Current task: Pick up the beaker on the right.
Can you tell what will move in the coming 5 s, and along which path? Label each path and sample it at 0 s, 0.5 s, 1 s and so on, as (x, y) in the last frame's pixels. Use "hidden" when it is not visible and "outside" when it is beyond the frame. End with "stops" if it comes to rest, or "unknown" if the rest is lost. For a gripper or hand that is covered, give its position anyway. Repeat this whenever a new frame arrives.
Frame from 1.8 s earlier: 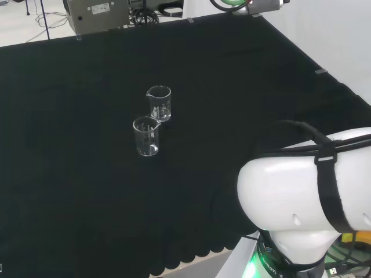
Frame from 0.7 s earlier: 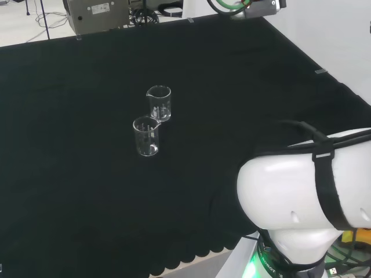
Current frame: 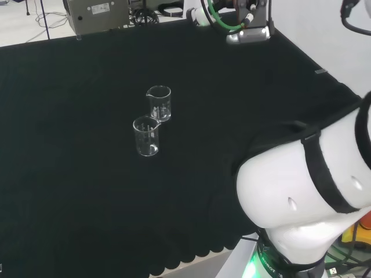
robot's hand: (199, 3) (190, 26) (188, 43) (175, 53) (172, 70) (170, 77) (171, 82) (180, 87) (176, 94) (168, 94) (163, 95)

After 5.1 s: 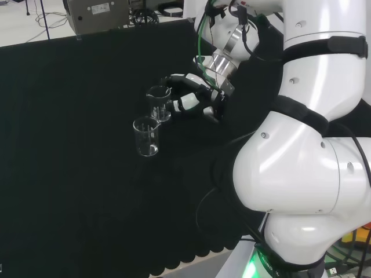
clear glass beaker: (159, 104) (159, 103) (158, 103) (158, 103) (158, 104) (158, 104) (158, 105) (159, 107) (162, 97) (170, 87) (172, 86)
robot's hand: (163, 95) (166, 91) (160, 92) (155, 96) (155, 94) (153, 95) (149, 98) (151, 104) (153, 95) (160, 85) (161, 84)

